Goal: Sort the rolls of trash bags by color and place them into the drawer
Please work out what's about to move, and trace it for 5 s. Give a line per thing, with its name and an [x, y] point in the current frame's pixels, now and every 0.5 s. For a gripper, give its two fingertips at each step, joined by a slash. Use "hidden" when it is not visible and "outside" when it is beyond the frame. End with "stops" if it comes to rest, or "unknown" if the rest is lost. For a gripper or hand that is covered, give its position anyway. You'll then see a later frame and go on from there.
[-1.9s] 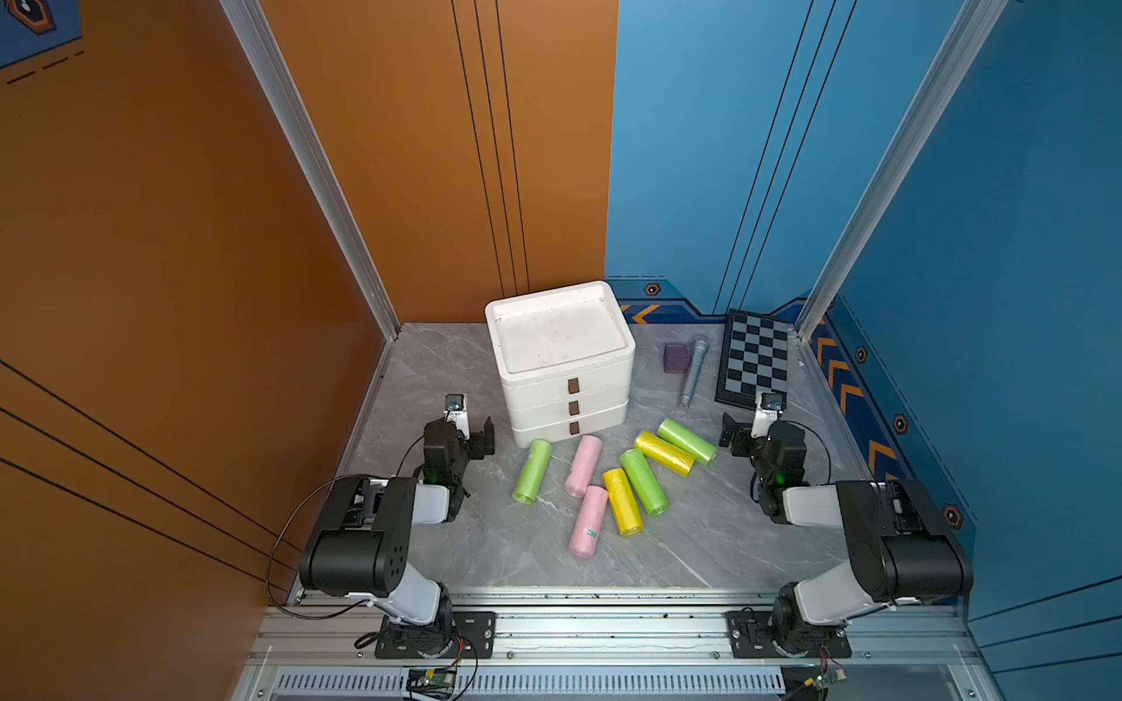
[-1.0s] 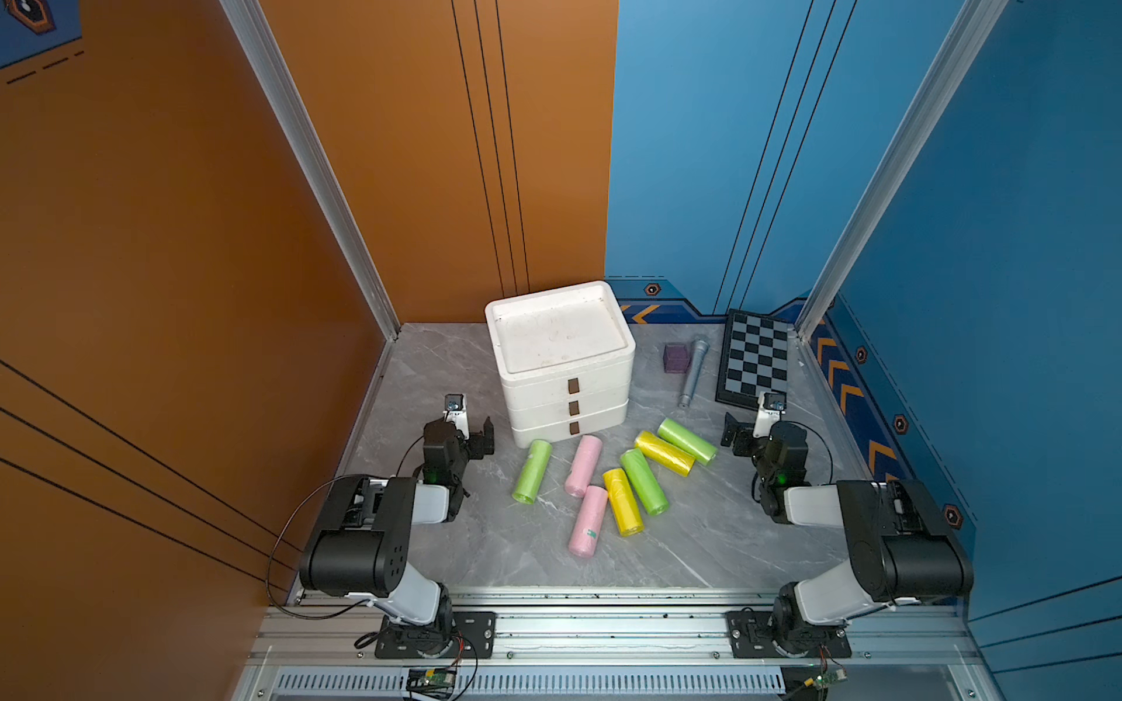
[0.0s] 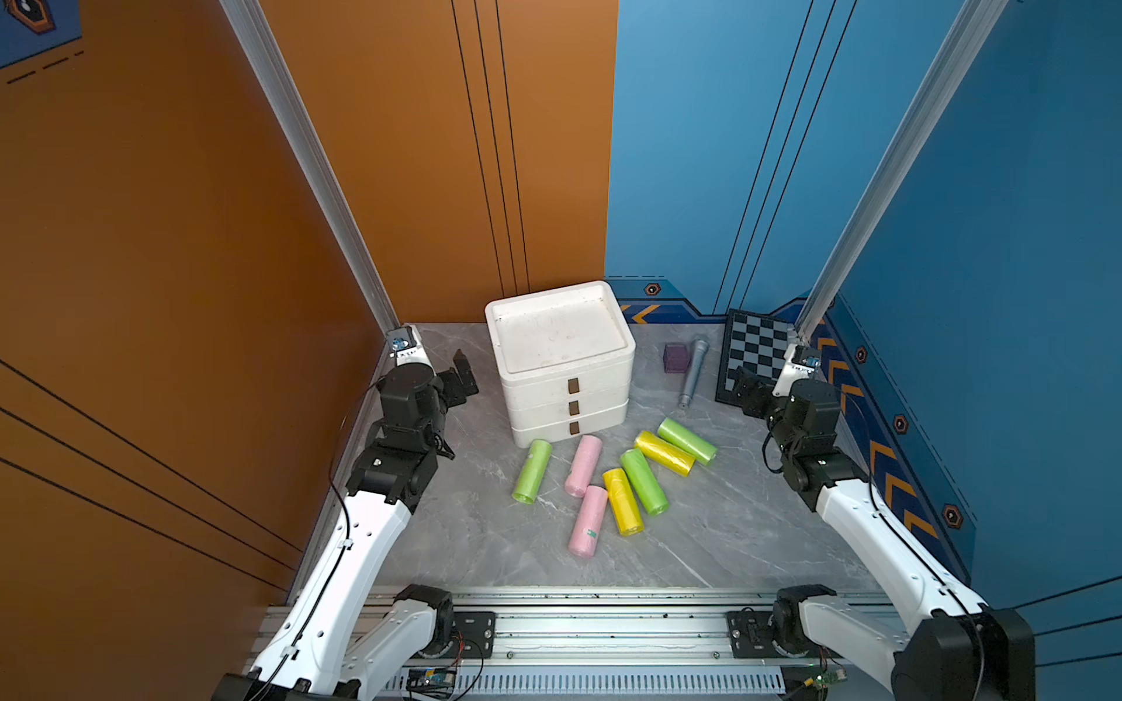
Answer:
robot's left gripper: [408, 366]/[460, 352] [488, 318]/[511, 312] [532, 315]/[533, 315] [542, 317]/[542, 317] [538, 321]/[539, 321] [532, 324]/[532, 324] [524, 326]/[525, 326] [525, 328]/[525, 328] stops
robot's right gripper: [736, 369]/[779, 380] [674, 396]/[706, 400] [669, 409]/[691, 410] [663, 412]/[689, 412] [659, 415]/[686, 414] [658, 416]/[686, 416] [658, 417]/[686, 417] [658, 419]/[686, 418] [655, 429]/[685, 427] [619, 432]/[646, 427] [587, 421]/[616, 412]

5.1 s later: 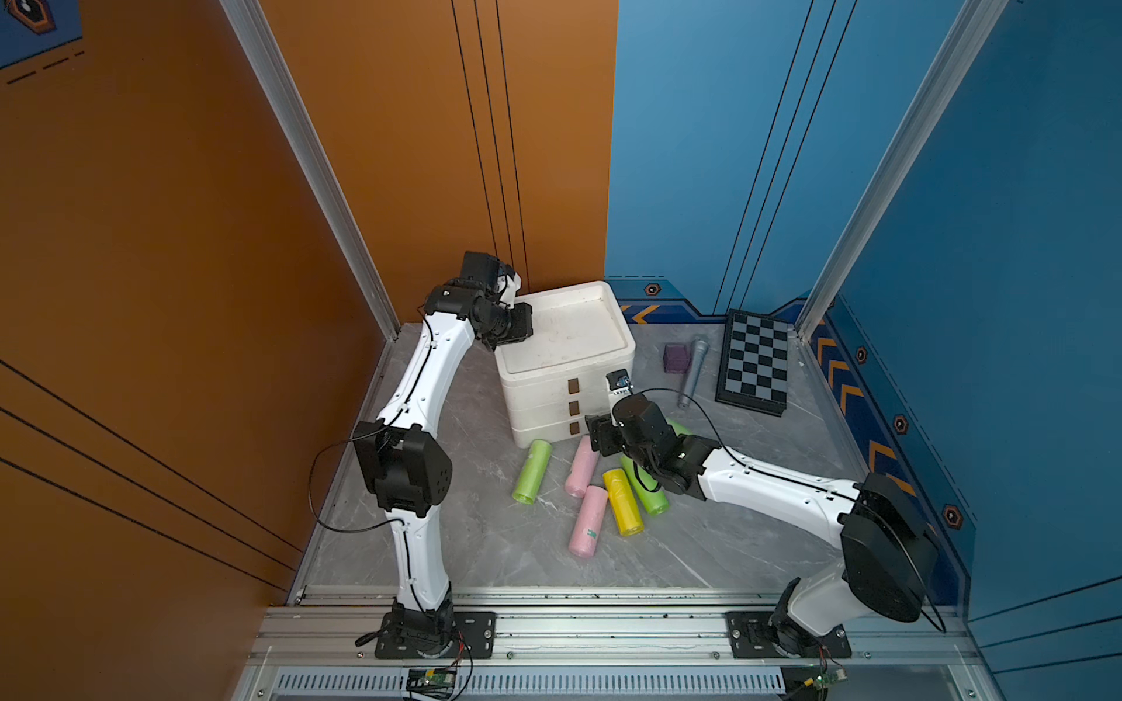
robot's right gripper: [586, 420]/[616, 410] [580, 420]/[608, 410] [568, 408]/[591, 399] [557, 404]/[578, 395] [558, 399]/[573, 393] [568, 394]/[574, 392] [576, 396]/[576, 396] [574, 398]/[590, 392] [561, 395]/[576, 389] [560, 395]/[568, 392] [565, 391]/[565, 390]

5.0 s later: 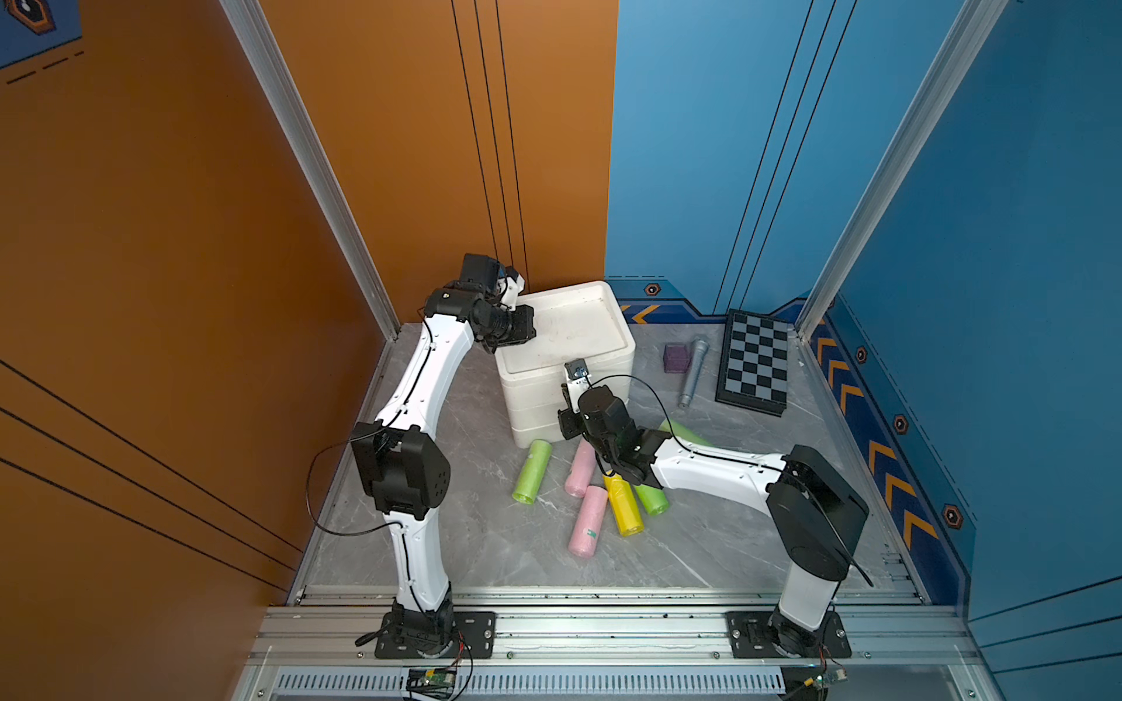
white drawer with brown tab: [564, 361] [564, 361] [566, 366] [573, 384] [573, 385] [573, 386] [572, 380] stops
robot's right gripper: [565, 391]/[565, 390] [578, 389]/[579, 389] [588, 394]/[588, 393] [603, 414]/[603, 414] [613, 427]/[622, 425] [613, 416]/[624, 421] [586, 406]/[592, 411] [580, 410]/[588, 415] [576, 417]/[585, 420] [576, 413]/[584, 416] [583, 411]/[583, 411]

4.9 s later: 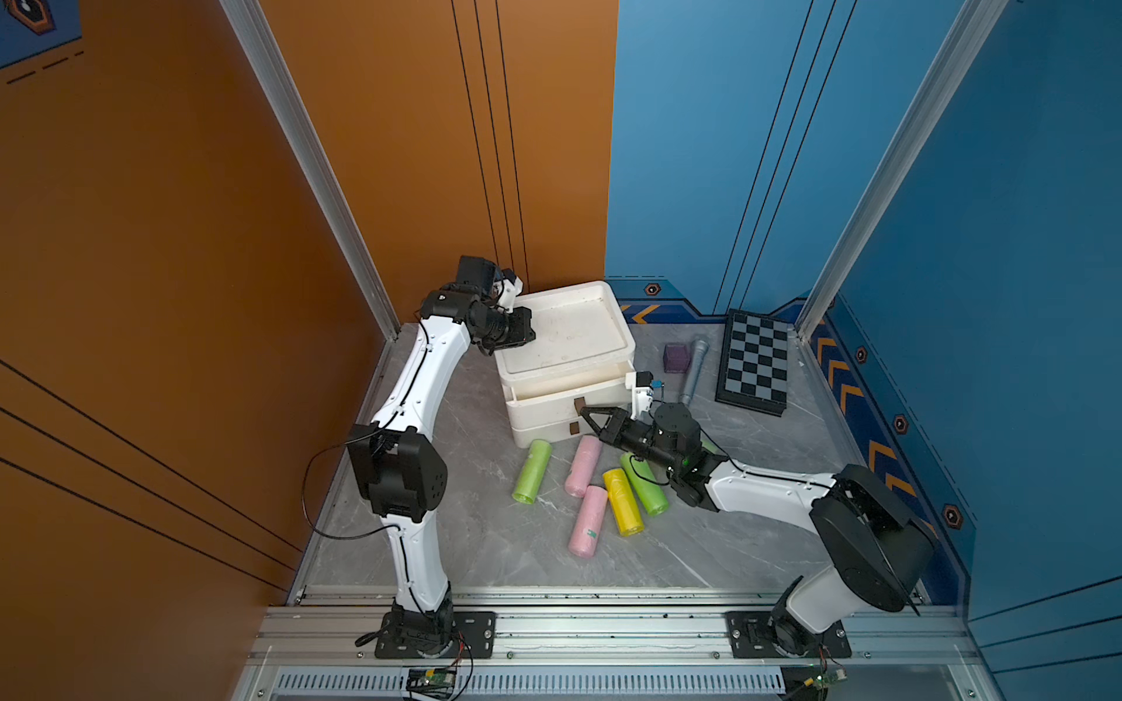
white drawer with brown tab: [570, 377] [570, 377] [576, 391] [584, 408] stops
robot's right gripper: [582, 411]/[583, 411] [585, 410]/[585, 410] [594, 424]/[594, 424] [605, 447]/[606, 447] [612, 459]/[616, 460] [635, 468]/[651, 468] [652, 486]/[675, 483] [627, 499]/[651, 492] [616, 512]/[644, 502] stops

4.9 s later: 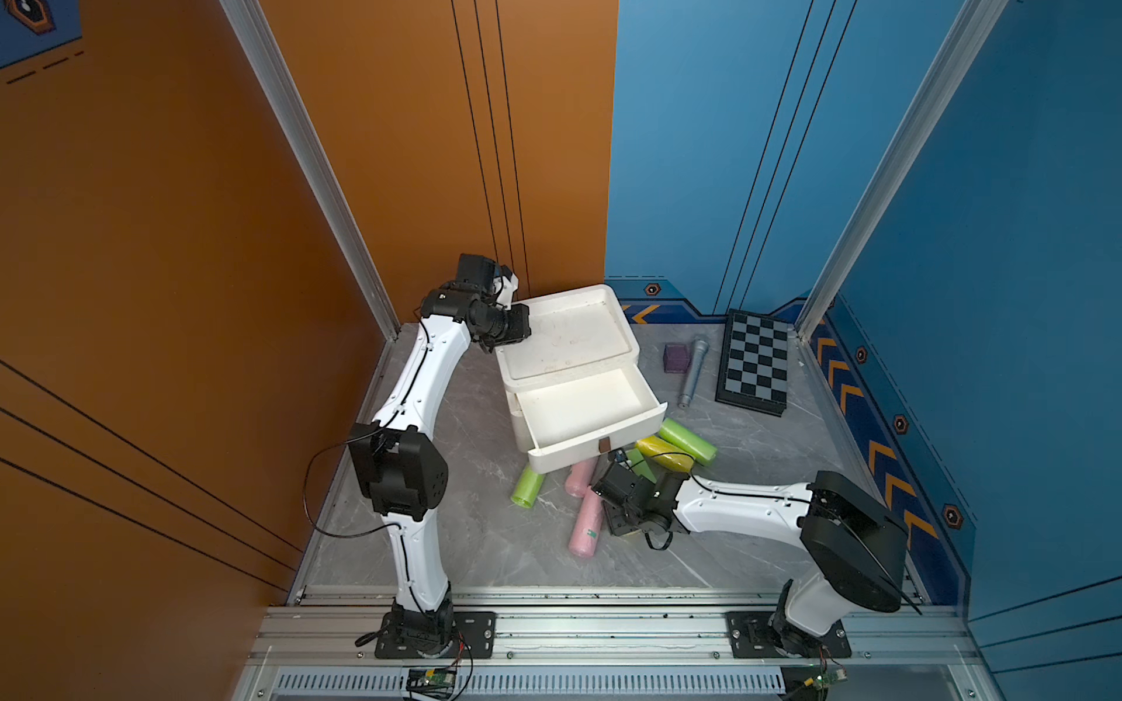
yellow trash bag roll: [622, 501] [621, 501] [630, 497] [641, 478] [638, 423] [623, 390] [605, 389] [595, 392] [584, 402] stops
robot's right gripper: [610, 515]/[637, 506] [612, 511]/[633, 504] [622, 504]/[642, 499] [634, 499]/[654, 493] [631, 423]/[649, 430] [612, 381]/[619, 397] [596, 375]/[600, 394] [582, 389]/[587, 407] [575, 376]/[587, 411] [566, 374]/[585, 408] [624, 358]/[662, 376]

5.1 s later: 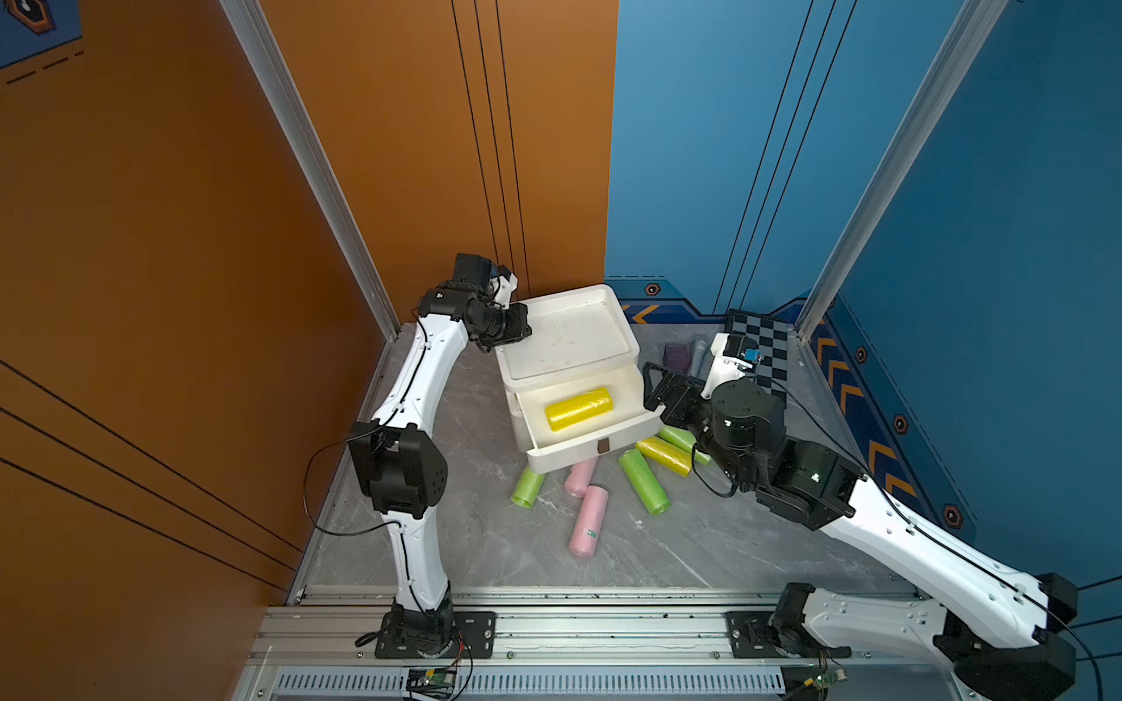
yellow trash bag roll: [664, 452] [664, 452] [664, 452] [664, 452] [665, 452] [666, 453] [667, 454] [674, 464] [695, 453] [650, 417] [610, 379]
robot's right gripper: [645, 368]/[685, 381] [677, 407]/[721, 409] [663, 429]/[704, 420] [667, 445]/[706, 439] [662, 467]/[700, 458] [658, 463]/[694, 450] [647, 466]/[675, 453] [660, 472]/[677, 467] [684, 461]/[702, 462] [638, 415]/[647, 426] [601, 363]/[603, 376]

